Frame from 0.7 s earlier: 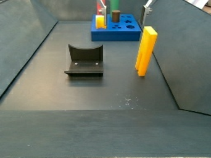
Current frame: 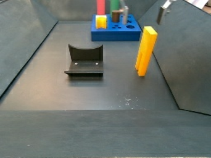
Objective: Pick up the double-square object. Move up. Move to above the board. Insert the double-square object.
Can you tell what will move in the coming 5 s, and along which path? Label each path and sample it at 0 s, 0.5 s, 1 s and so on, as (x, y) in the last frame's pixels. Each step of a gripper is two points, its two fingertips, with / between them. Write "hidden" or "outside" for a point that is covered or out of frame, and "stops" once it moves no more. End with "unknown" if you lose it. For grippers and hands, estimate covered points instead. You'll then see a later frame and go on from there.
orange double-square object: (146, 50) (146, 51) (146, 51) (146, 51) (147, 51) (149, 43) (153, 31) (159, 16) (152, 7) (139, 3) (126, 1)
gripper: (126, 24)/(155, 24) (136, 31)/(163, 31) (133, 43)/(159, 42) (141, 42)/(153, 42) (143, 43)/(155, 42) (143, 35)/(156, 34) (148, 21)/(161, 21) outside outside outside outside

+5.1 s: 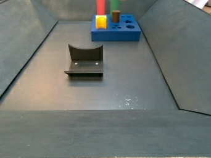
orange double-square object: (123, 0) hidden hidden hidden (108, 2) (105, 3) (103, 3) (102, 4) stops

